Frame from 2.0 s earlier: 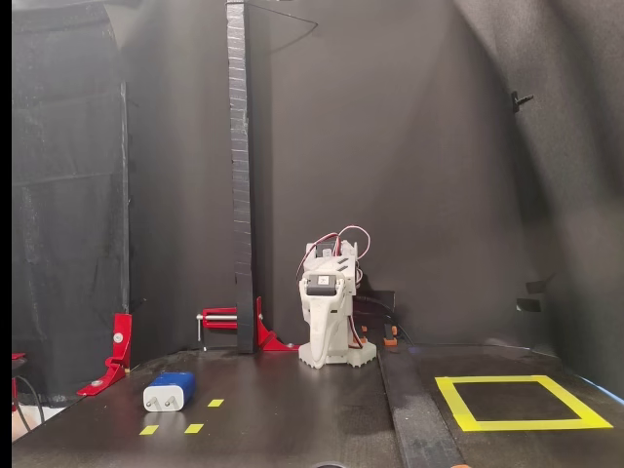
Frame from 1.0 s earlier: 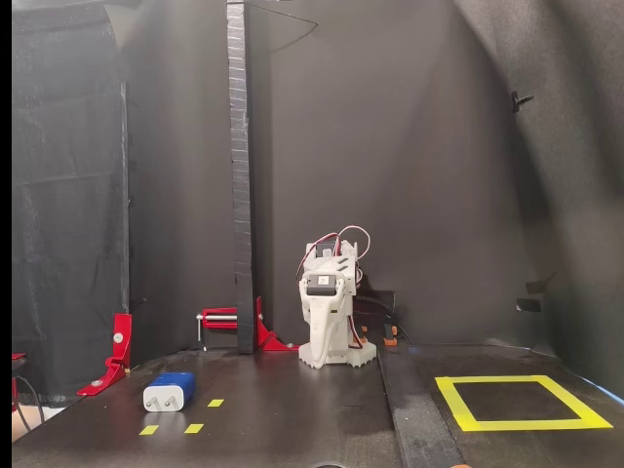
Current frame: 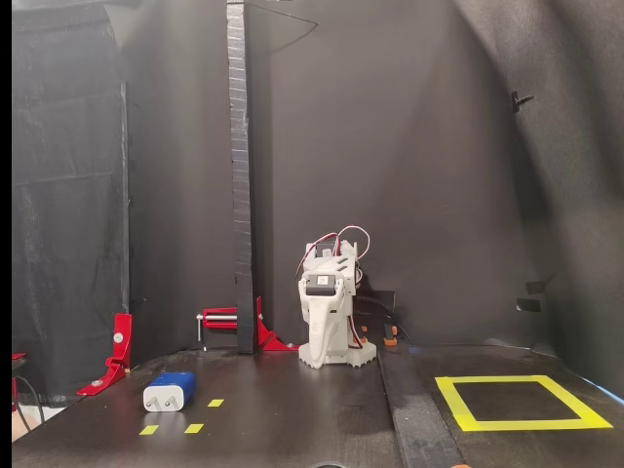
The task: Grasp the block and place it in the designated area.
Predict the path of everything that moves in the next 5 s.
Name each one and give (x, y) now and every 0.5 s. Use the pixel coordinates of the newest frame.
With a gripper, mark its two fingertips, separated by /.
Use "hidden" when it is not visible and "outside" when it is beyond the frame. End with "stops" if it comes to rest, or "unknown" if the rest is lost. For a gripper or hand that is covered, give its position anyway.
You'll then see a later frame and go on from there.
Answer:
white gripper: (317, 367)/(317, 364) (301, 365)/(300, 361) (250, 358)/(247, 353) (219, 352)/(216, 346) (212, 346)/(208, 340) (209, 334)/(203, 329) (194, 337)/(189, 333) (180, 340)/(175, 337) (169, 341)/(167, 340) (167, 341)/(171, 340) (174, 341)/(190, 341)

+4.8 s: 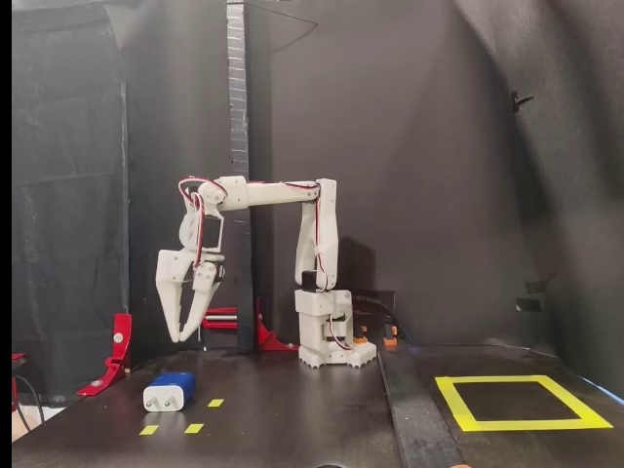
blue and white charger: (170, 392) (170, 392) (170, 392) (170, 392) (170, 392) (169, 392) (165, 393) (162, 393) (163, 392) (164, 391) (168, 377)
white gripper: (175, 341)/(181, 340) (171, 340)/(204, 341) (166, 339)/(225, 341) (162, 344)/(234, 341) (154, 367)/(225, 364) (148, 388)/(215, 385) (145, 395)/(201, 394) (143, 401)/(190, 401) (145, 398)/(191, 400) (146, 394)/(193, 399) (150, 380)/(195, 382)

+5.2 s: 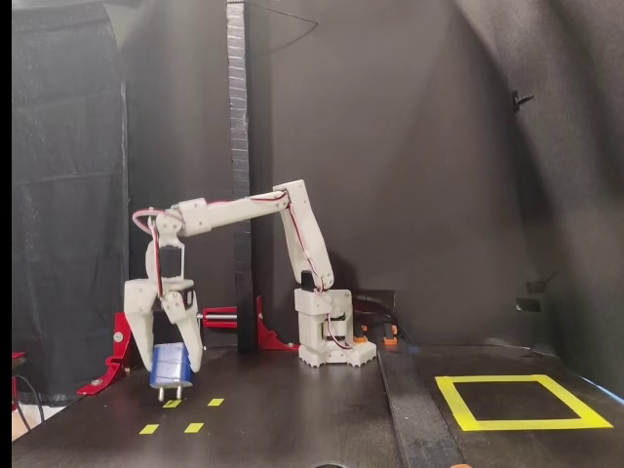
blue and white charger: (171, 368) (168, 338) (177, 340) (220, 341) (298, 339) (376, 336) (442, 331) (478, 325) (490, 328) (494, 349) (501, 387)
white gripper: (152, 371)/(196, 371) (147, 341)/(193, 342) (157, 343)/(203, 344) (199, 345)/(247, 345) (274, 343)/(326, 342) (350, 341)/(405, 339) (414, 336)/(470, 334) (450, 330)/(504, 327) (463, 332)/(516, 330) (467, 353)/(520, 352) (474, 390)/(527, 392)

